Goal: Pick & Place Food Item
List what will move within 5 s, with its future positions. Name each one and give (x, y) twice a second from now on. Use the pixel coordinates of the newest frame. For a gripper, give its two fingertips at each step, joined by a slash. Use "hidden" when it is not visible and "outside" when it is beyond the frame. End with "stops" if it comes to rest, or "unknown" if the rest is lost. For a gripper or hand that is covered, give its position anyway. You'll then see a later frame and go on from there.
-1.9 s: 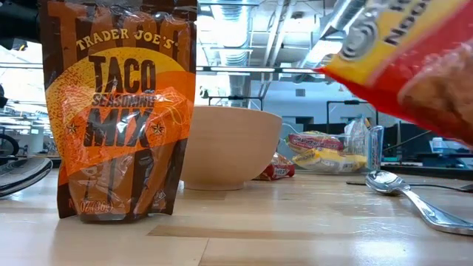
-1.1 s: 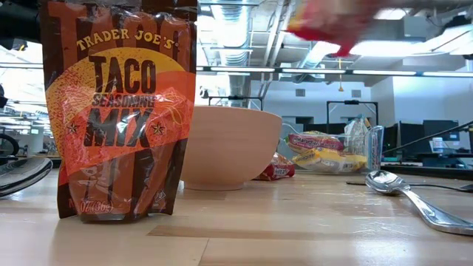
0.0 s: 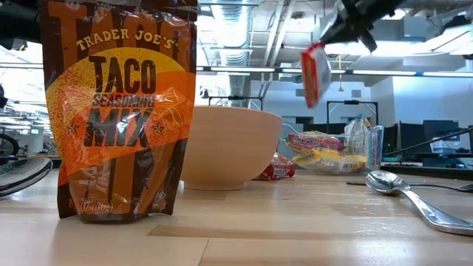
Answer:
red and yellow ramen packet: (316, 75) (324, 92) (332, 109) (337, 121) (338, 123) (330, 126) (323, 125) (313, 123) (301, 145) stops
maroon Maruchan ramen packet: (315, 143) (314, 144) (313, 144) (312, 144) (312, 145) (307, 147) (303, 150) (302, 151) hidden hidden hidden
robot's right gripper: (319, 43)/(319, 43) (336, 68)/(336, 68) (332, 85)/(332, 85) (336, 90)/(336, 90) (337, 93)/(337, 93) (326, 104)/(326, 104) (316, 100)/(319, 101) (304, 88)/(310, 95) (320, 103)/(326, 106) (326, 106)/(330, 109) (331, 109)/(333, 110)

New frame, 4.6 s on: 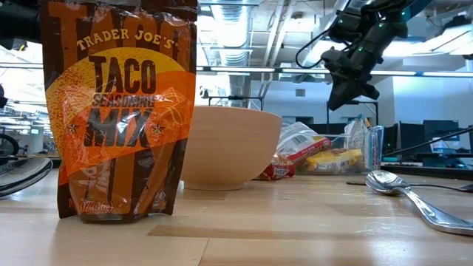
robot's left gripper: (145, 46)/(145, 45) (145, 46)/(145, 45) (145, 46)/(145, 45) (145, 46)/(145, 45) (148, 11)/(148, 9) outside (168, 22)/(168, 22) (206, 63)/(206, 63) (217, 104)/(217, 104) (216, 122)/(216, 121) (212, 127)/(221, 116)
robot's right gripper: (328, 107)/(330, 108) (332, 109)/(334, 110) (338, 112)/(338, 112) (332, 89)/(332, 89) (338, 38)/(338, 38) (352, 7)/(352, 7) (344, 20)/(344, 20) (342, 23)/(342, 23) (343, 28)/(343, 28) stops

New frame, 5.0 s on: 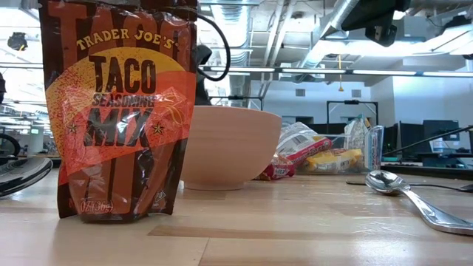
dark red and white ramen packet: (257, 166) (257, 166) (257, 166) (257, 166) (257, 166) (251, 158) (225, 102) (221, 74) (223, 58) (227, 62) (230, 67)
robot's left gripper: (212, 127)/(221, 116) (211, 131)/(221, 119) (217, 153)/(228, 141) (220, 151)/(228, 142) (223, 147)/(224, 147) (226, 139)/(226, 139) (228, 57)/(228, 57) (220, 23)/(220, 23) (219, 5)/(219, 5) (222, 12)/(222, 12) (226, 16)/(226, 16)
robot's right gripper: (342, 29)/(342, 29) (342, 29)/(342, 29) (342, 29)/(342, 29) (342, 29)/(342, 29) (342, 29)/(342, 29) (342, 29)/(342, 29) (342, 29)/(342, 29) (342, 29)/(342, 29) (340, 31)/(340, 31) (340, 32)/(340, 32) (326, 18)/(326, 18)

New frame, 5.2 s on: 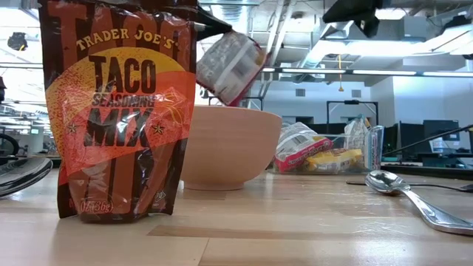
dark red and white ramen packet: (231, 69) (245, 72) (258, 73) (261, 71) (260, 67) (262, 56) (265, 50) (267, 52) (267, 52) (268, 53) (270, 56)
robot's left gripper: (233, 21)/(233, 21) (253, 30)/(253, 30) (261, 26)/(261, 26) (263, 20)/(263, 20) (263, 14)/(263, 14) (263, 7)/(263, 7) outside outside outside outside (271, 1)/outside
robot's right gripper: (324, 20)/(324, 20) (310, 57)/(310, 57) (309, 51)/(309, 51) (299, 37)/(299, 38) (299, 35)/(299, 48) (299, 33)/(299, 48) (301, 29)/(299, 45) (302, 29)/(300, 42) (304, 38)/(303, 42) stops

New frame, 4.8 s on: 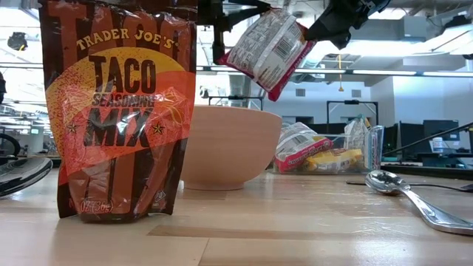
dark red and white ramen packet: (268, 53) (275, 61) (286, 72) (289, 74) (289, 75) (293, 77) (304, 82) (319, 91) (333, 101) (331, 103) (334, 121)
robot's left gripper: outside (270, 19)/outside (267, 30)/(270, 9) (252, 43)/(257, 26) (234, 27)/(235, 16) stops
robot's right gripper: (304, 40)/(304, 40) (304, 40)/(304, 40) (308, 46)/(308, 46) (308, 48)/(308, 48) (309, 48)/(309, 48) (302, 49)/(302, 49) (302, 49)/(302, 49) (331, 75)/(331, 75) (334, 78)/(334, 78) (333, 81)/(333, 81) (336, 99)/(336, 99)

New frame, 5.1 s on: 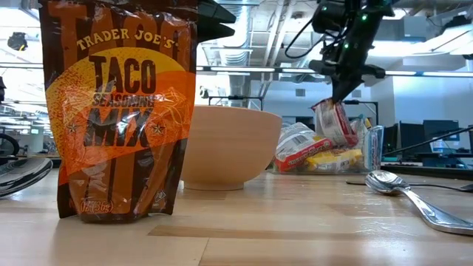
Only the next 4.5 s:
dark red and white ramen packet: (335, 124) (332, 134) stops
robot's left gripper: (235, 25)/(236, 13) (235, 25)/(236, 13) (235, 25)/(236, 13) (235, 25)/(236, 13) (235, 25)/(236, 13) (237, 20)/(238, 8) (240, 8)/outside (241, 6)/outside stops
robot's right gripper: (335, 102)/(335, 102) (330, 113)/(330, 113) (328, 114)/(330, 114) (311, 110)/(318, 112) (309, 109)/(315, 111) (309, 71)/(312, 74) outside outside outside (321, 2)/(321, 2)

